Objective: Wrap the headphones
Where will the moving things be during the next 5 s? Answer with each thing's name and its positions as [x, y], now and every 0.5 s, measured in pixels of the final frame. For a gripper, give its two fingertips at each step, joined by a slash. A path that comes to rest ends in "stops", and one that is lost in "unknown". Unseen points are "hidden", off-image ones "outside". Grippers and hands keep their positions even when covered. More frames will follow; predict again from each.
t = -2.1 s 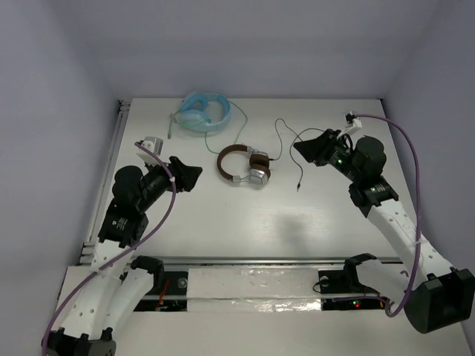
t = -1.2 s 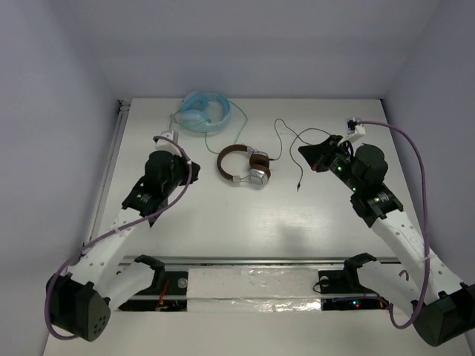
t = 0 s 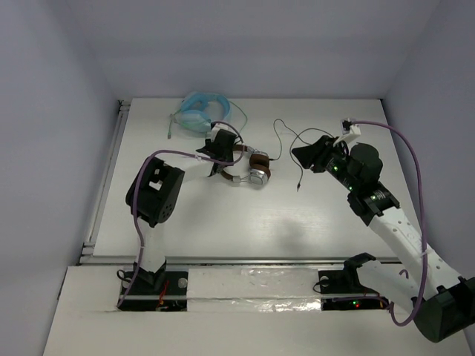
brown and silver headphones: [244, 165] [246, 160] [243, 156] [241, 153] [245, 149] [241, 140] [233, 124] [230, 135] [228, 156] [226, 146] [224, 132]
robot's left gripper: [216, 160]/[226, 159] [221, 159]/[223, 159] [211, 144]/[213, 144] [210, 145]/[213, 145] [219, 137]/[222, 138] [217, 123]/[219, 124] [213, 100]/[215, 101] [210, 129]/[212, 129] [208, 157]/[210, 157] [202, 130]/[203, 130] [201, 125]/[203, 124]
robot's right gripper: [292, 149]/[298, 150] [292, 149]/[298, 149] [296, 149]/[296, 149] [296, 145]/[305, 145] [285, 157]/[295, 155] [278, 152]/[285, 150] [278, 151]/[278, 151] [309, 121]/[309, 121] [314, 104]/[314, 104] [282, 165]/[298, 167] [288, 156]/[298, 147]

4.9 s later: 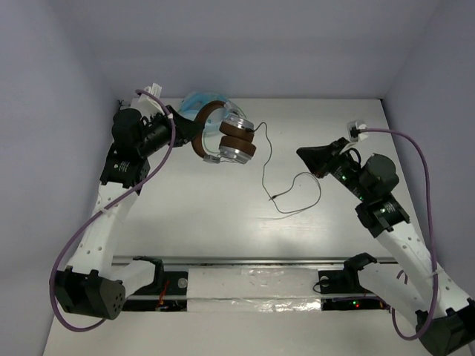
brown and silver headphones: [224, 132] [224, 132] [221, 125] [214, 118] [211, 122] [223, 136] [232, 153] [232, 166] [231, 179] [236, 188] [246, 194]
robot's left gripper: [201, 125]/[203, 125] [201, 125]/[203, 124] [201, 122]/[202, 122] [174, 118]/[176, 117] [175, 124]/[177, 123] [195, 138]/[197, 137] [210, 162]/[212, 162] [202, 166]/[205, 166] [201, 169]/[204, 169] [208, 176]/[210, 177] [224, 183]/[226, 184]
robot's right gripper: [297, 150]/[298, 149] [268, 159]/[275, 149] [245, 161]/[245, 161] [250, 171]/[250, 171] [246, 176]/[246, 176] [231, 196]/[231, 196] [233, 190]/[233, 190] [244, 191]/[244, 191] [259, 183]/[259, 183] [283, 142]/[283, 142] [256, 139]/[256, 139]

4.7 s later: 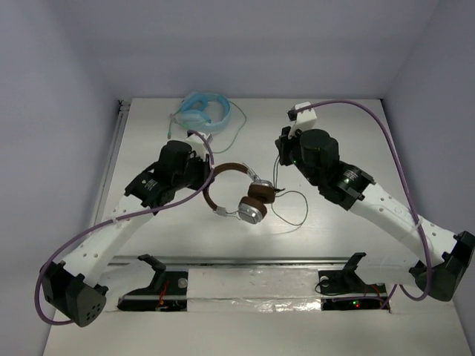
brown and silver headphones: [239, 193] [251, 195] [243, 179] [225, 153] [223, 141] [222, 135] [221, 130] [219, 128] [214, 128] [224, 148] [241, 180]
robot's left gripper: [212, 178]/[214, 178] [231, 178]/[233, 179] [204, 161]/[206, 161] [203, 149]/[205, 149] [201, 133]/[202, 133] [197, 124]/[199, 124] [197, 123]/[198, 122] [204, 124]/[205, 123] [190, 130]/[191, 129] [195, 155]/[197, 153] [211, 172]/[214, 172]
robot's right gripper: [276, 140]/[276, 140] [251, 144]/[261, 139] [258, 139]/[278, 134] [263, 160]/[279, 153] [259, 180]/[273, 175] [280, 178]/[281, 177] [271, 186]/[286, 186] [272, 198]/[272, 198] [248, 215]/[248, 215] [248, 205]/[248, 205] [251, 199]/[251, 199]

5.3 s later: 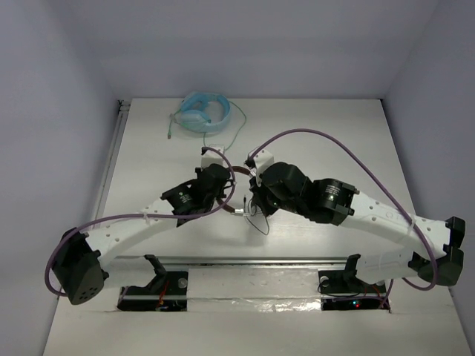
brown and silver headphones: [245, 193] [240, 211] [238, 203] [241, 189] [242, 181] [241, 151] [238, 136] [229, 120] [220, 130] [222, 157] [228, 179]
robot's left gripper: [215, 182]/[218, 182] [212, 192]/[215, 193] [210, 184]/[213, 185] [216, 168]/[218, 169] [221, 158]/[223, 159] [214, 128]/[216, 129] [211, 120]/[213, 120] [199, 114]/[201, 114] [186, 128]/[188, 127] [195, 159]/[197, 158] [210, 170]/[213, 170]
robot's right gripper: [253, 198]/[253, 198] [269, 183]/[269, 183] [282, 176]/[282, 176] [272, 169]/[272, 169] [256, 172]/[258, 171] [247, 180]/[252, 179] [244, 179]/[247, 179] [237, 201]/[237, 201] [230, 222]/[230, 222] [220, 239]/[220, 239] [226, 225]/[226, 225]

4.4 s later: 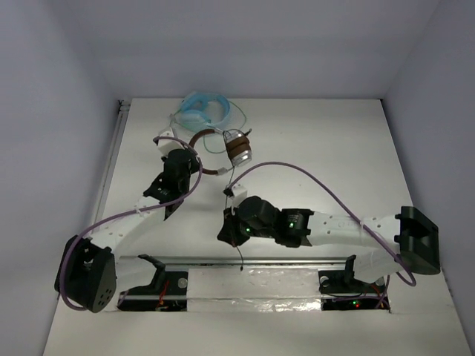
brown and silver headphones: [220, 152] [227, 174] [233, 197] [239, 213] [247, 212] [252, 211] [251, 199] [251, 185] [251, 169] [252, 157] [251, 158]
robot's left gripper: [190, 154]/[193, 153] [209, 167]/[211, 166] [211, 193]/[213, 193] [212, 204]/[215, 205] [221, 204]/[223, 204] [227, 203]/[229, 204] [226, 187]/[228, 187] [224, 174]/[226, 174] [217, 162]/[220, 162] [221, 147]/[223, 146] [222, 155]/[224, 154]
robot's right gripper: [218, 236]/[218, 236] [223, 228]/[223, 228] [244, 215]/[244, 215] [261, 198]/[261, 198] [281, 171]/[282, 171] [274, 175]/[281, 173] [260, 188]/[269, 185] [257, 188]/[257, 188] [257, 194]/[257, 194] [250, 191]/[250, 191] [253, 187]/[253, 187]

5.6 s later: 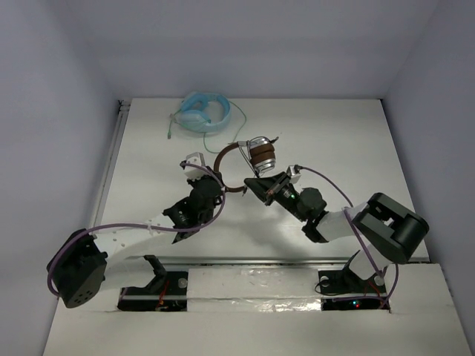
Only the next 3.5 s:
brown and silver headphones: [245, 164] [248, 169] [247, 174] [247, 176] [248, 179] [250, 183] [253, 188] [256, 189]
robot's left gripper: [218, 173]/[220, 172] [220, 177]/[222, 177] [220, 180]/[222, 180] [218, 183]/[220, 182] [220, 185]/[222, 184] [222, 182]/[225, 182] [227, 186]/[230, 186] [230, 184]/[232, 184]
robot's right gripper: [245, 178]/[245, 178] [239, 180]/[238, 181] [233, 181]/[233, 186] [227, 177]/[230, 185] [227, 172]/[231, 185] [230, 177]/[234, 189] [224, 166]/[232, 174] [262, 150]/[262, 150]

